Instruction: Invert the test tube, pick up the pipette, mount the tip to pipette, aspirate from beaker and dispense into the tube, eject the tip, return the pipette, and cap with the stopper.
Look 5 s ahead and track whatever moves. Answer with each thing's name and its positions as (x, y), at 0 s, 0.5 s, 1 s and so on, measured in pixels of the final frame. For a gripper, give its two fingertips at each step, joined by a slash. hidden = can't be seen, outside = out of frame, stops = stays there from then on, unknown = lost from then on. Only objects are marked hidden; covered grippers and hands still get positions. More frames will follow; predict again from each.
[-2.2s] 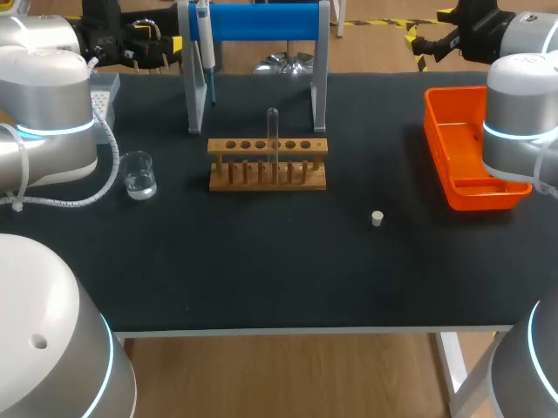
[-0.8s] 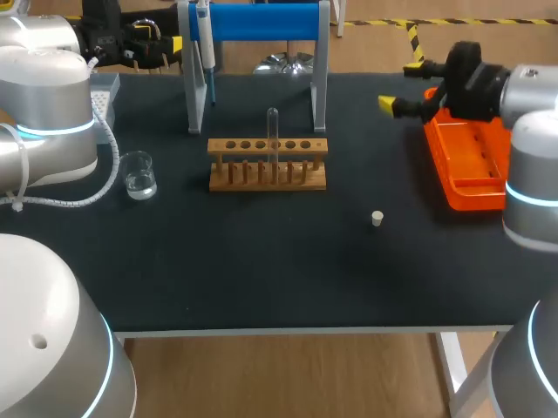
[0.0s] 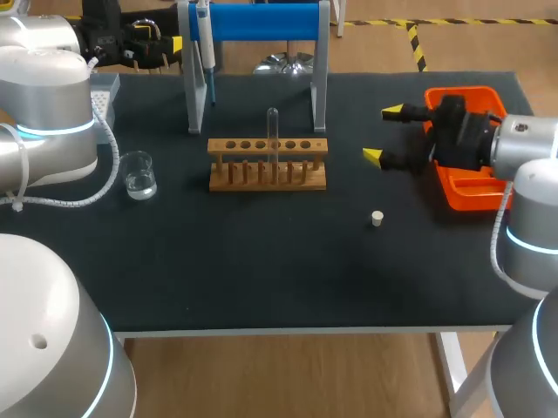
robot's left gripper: (151, 31)/(179, 40) (152, 31)/(180, 40) (173, 69)/(201, 84) (193, 112)/(221, 137) (192, 119)/(221, 144) stops
robot's right gripper: (362, 151)/(378, 116) (364, 150)/(380, 116) (364, 150)/(380, 116) (364, 150)/(380, 116) (365, 150)/(380, 116) (352, 148)/(360, 111) (330, 138)/(326, 106) (309, 139)/(301, 109) (285, 139)/(280, 111) (271, 143)/(267, 114) (263, 142)/(259, 114)

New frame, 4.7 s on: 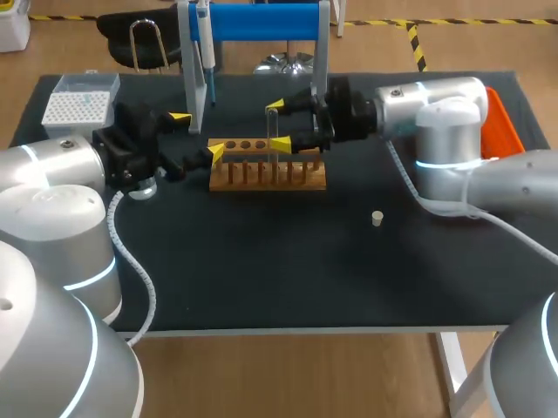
clear glass test tube: (273, 145) (273, 145) (273, 144) (274, 140) (274, 136) (275, 130) (277, 126) (281, 122) (286, 121) (295, 127) (299, 131)
robot's right gripper: (268, 143)/(263, 114) (261, 139)/(257, 117) (259, 131)/(257, 124) (259, 127)/(258, 121) (260, 120)/(259, 114) (261, 115)/(260, 108) (262, 108)/(261, 102) (264, 102)/(263, 95) (274, 101)/(273, 94) (283, 109)/(282, 102) (285, 113)/(284, 106)

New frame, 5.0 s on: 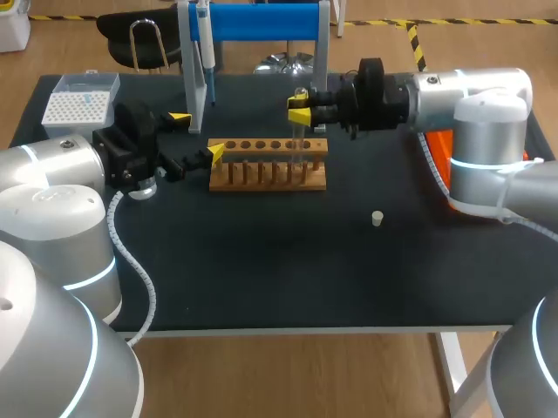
clear glass test tube: (299, 131) (301, 136) (300, 139) (298, 144) (303, 143) (307, 147) stops
robot's left gripper: (192, 120)/(221, 145) (192, 120)/(221, 145) (192, 120)/(221, 145) (192, 120)/(221, 145) (192, 120)/(221, 145) (192, 120)/(221, 145) (192, 120)/(221, 145) (192, 120)/(221, 145) (192, 120)/(221, 145) (202, 105)/(229, 141) (201, 104)/(224, 151)
robot's right gripper: (285, 113)/(284, 106) (286, 115)/(285, 108) (283, 110)/(283, 108) (284, 106)/(284, 110) (285, 110)/(285, 117) (289, 115)/(288, 123) stops

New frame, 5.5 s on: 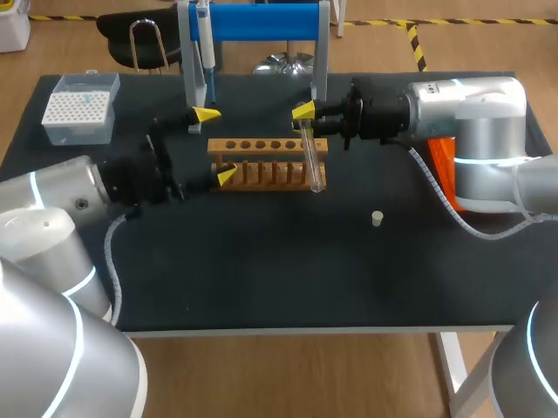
robot's left gripper: (220, 117)/(235, 164) (255, 134)/(258, 173) (285, 144)/(285, 179) (302, 144)/(299, 178) (318, 143)/(313, 177) (322, 143)/(318, 169) (325, 148)/(322, 169) (325, 151)/(323, 166) (324, 156)/(323, 164) stops
robot's right gripper: (290, 117)/(289, 125) (290, 117)/(289, 125) (290, 117)/(289, 125) (290, 117)/(289, 125) (290, 117)/(289, 125) (290, 117)/(289, 125) (290, 117)/(289, 125) (290, 117)/(289, 125) (290, 116)/(289, 124) (290, 108)/(289, 133) (290, 101)/(289, 138)

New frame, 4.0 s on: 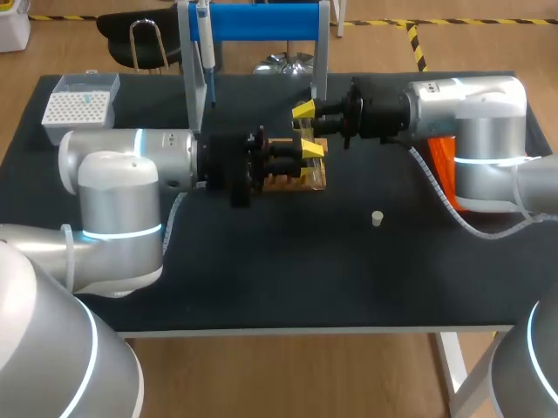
robot's right gripper: (290, 116)/(289, 124) (290, 108)/(289, 133) (290, 101)/(289, 138) (317, 104)/(314, 127) (333, 116)/(330, 124) (335, 141)/(338, 131) (325, 160)/(332, 131) (310, 162)/(323, 133) (304, 163)/(318, 135) (299, 165)/(314, 138) (294, 166)/(309, 139)

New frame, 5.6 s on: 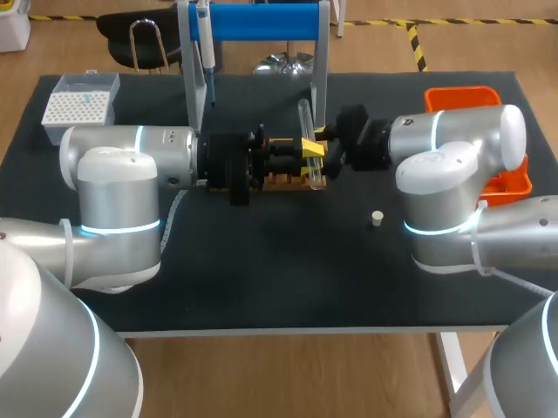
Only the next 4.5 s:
clear glass test tube: (310, 145) (309, 139) (297, 123) (285, 107) (285, 101) (287, 98) (289, 96) (289, 95) (288, 95) (285, 98)
robot's left gripper: (324, 156)/(323, 164) (323, 149)/(322, 158) (314, 123)/(312, 135) (297, 100)/(297, 111) (297, 81)/(298, 90) (303, 80)/(304, 89) (302, 80)/(304, 89) (302, 76)/(304, 84) (302, 75)/(304, 83) (297, 77)/(299, 85)

